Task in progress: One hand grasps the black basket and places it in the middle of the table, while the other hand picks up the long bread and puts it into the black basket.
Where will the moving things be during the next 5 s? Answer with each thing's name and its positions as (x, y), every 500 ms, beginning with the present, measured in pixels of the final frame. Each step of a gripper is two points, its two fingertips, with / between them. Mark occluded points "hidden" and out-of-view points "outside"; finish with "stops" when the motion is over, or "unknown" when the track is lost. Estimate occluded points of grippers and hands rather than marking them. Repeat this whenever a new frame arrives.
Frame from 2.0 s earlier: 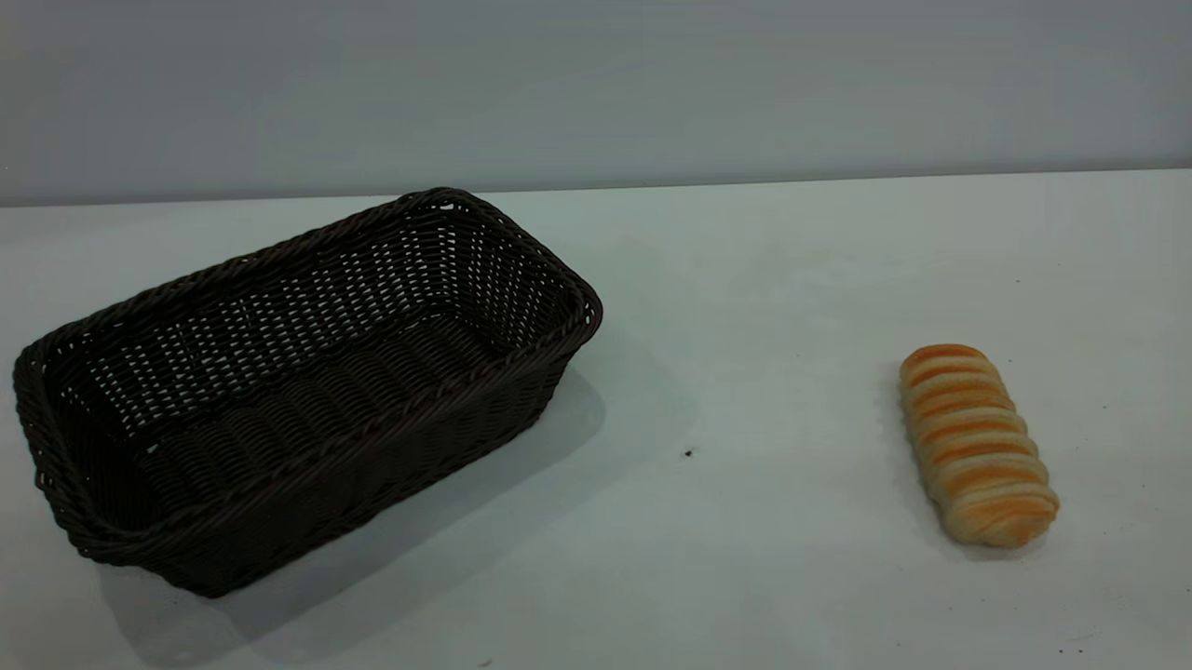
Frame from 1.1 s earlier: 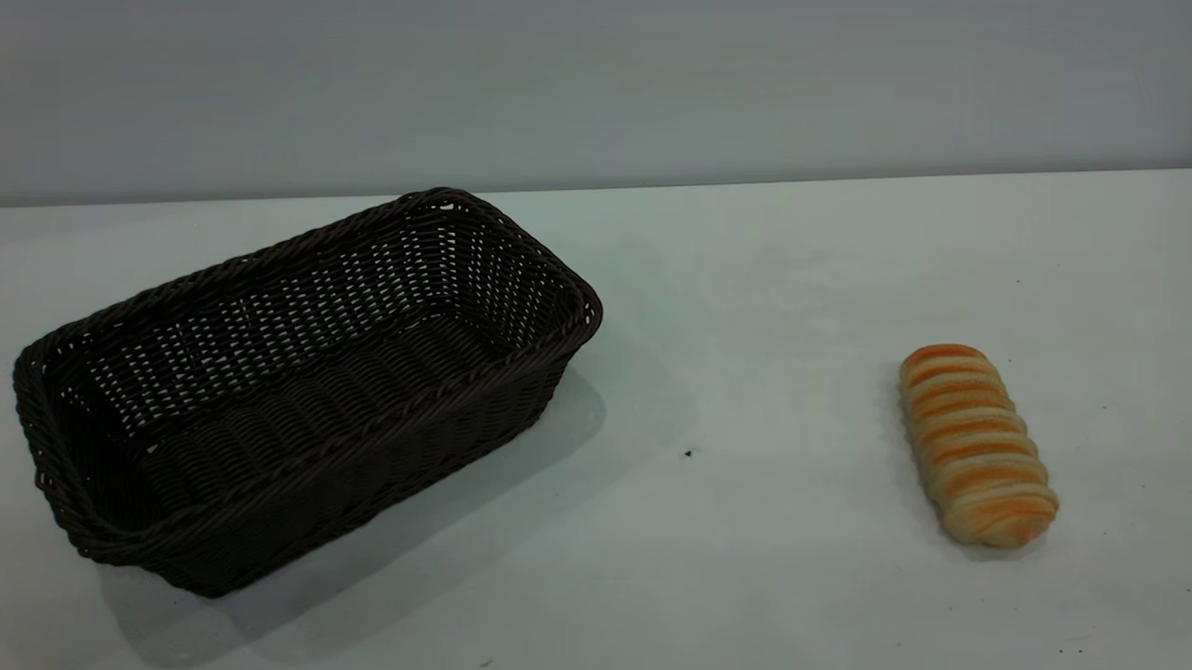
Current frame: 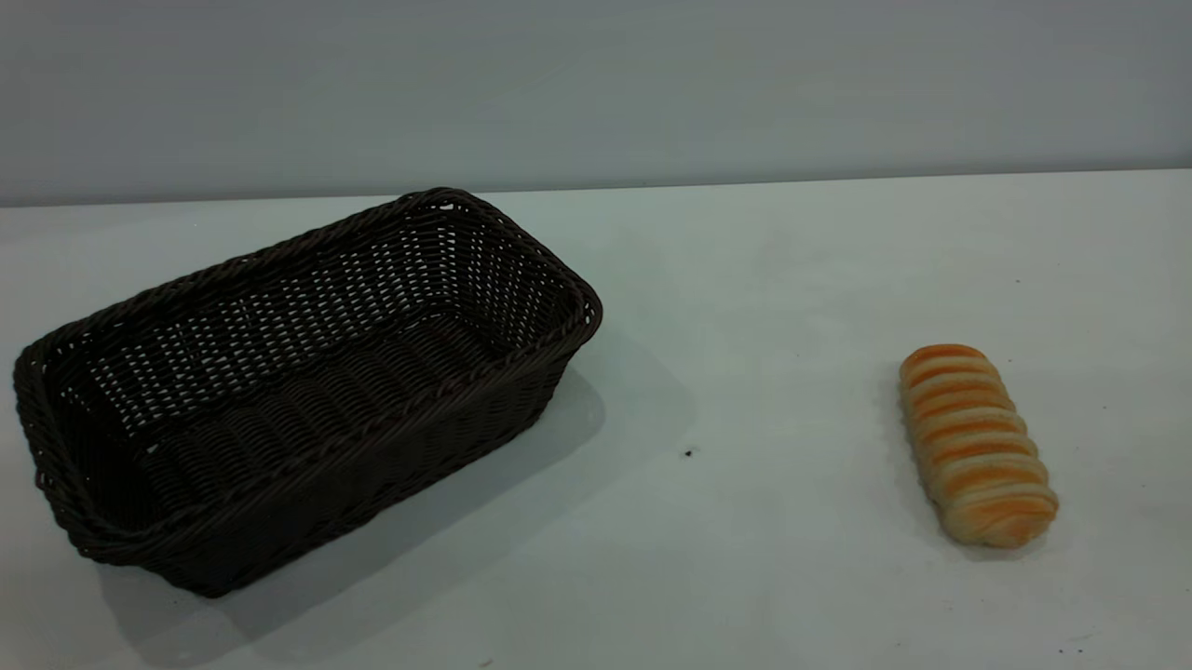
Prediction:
black wicker basket: (309, 387) (309, 387) (309, 387) (309, 387) (308, 387) (369, 382) (451, 375) (533, 369) stops
long striped bread: (976, 445) (976, 445) (976, 445) (976, 445) (976, 445) (976, 445) (976, 445) (976, 445) (976, 445) (976, 445) (956, 430)
robot's left gripper: outside outside outside/(38, 369) (13, 473)/(112, 425) (79, 551)/(163, 506) (123, 509)/(155, 491) (260, 335)/(289, 331) (330, 388)/(357, 384) (271, 347)/(354, 338) (145, 38)/(242, 23) outside
robot's right gripper: outside outside outside outside outside outside outside outside outside outside (984, 375)/(1039, 367)

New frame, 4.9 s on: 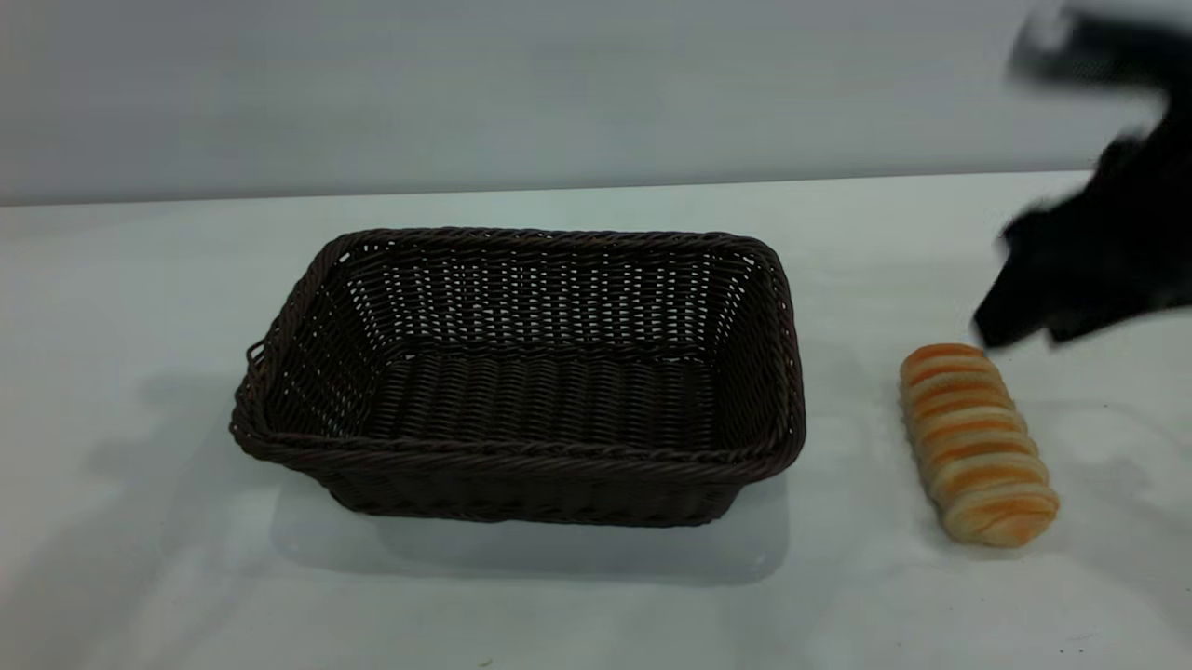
long striped bread: (976, 445) (849, 351) (723, 257) (632, 391) stops
robot's right gripper: (1001, 327)/(1057, 322) (1006, 474)/(1018, 471) (878, 195)/(882, 195) (631, 226)/(669, 223) (852, 154)/(906, 146) outside outside stops

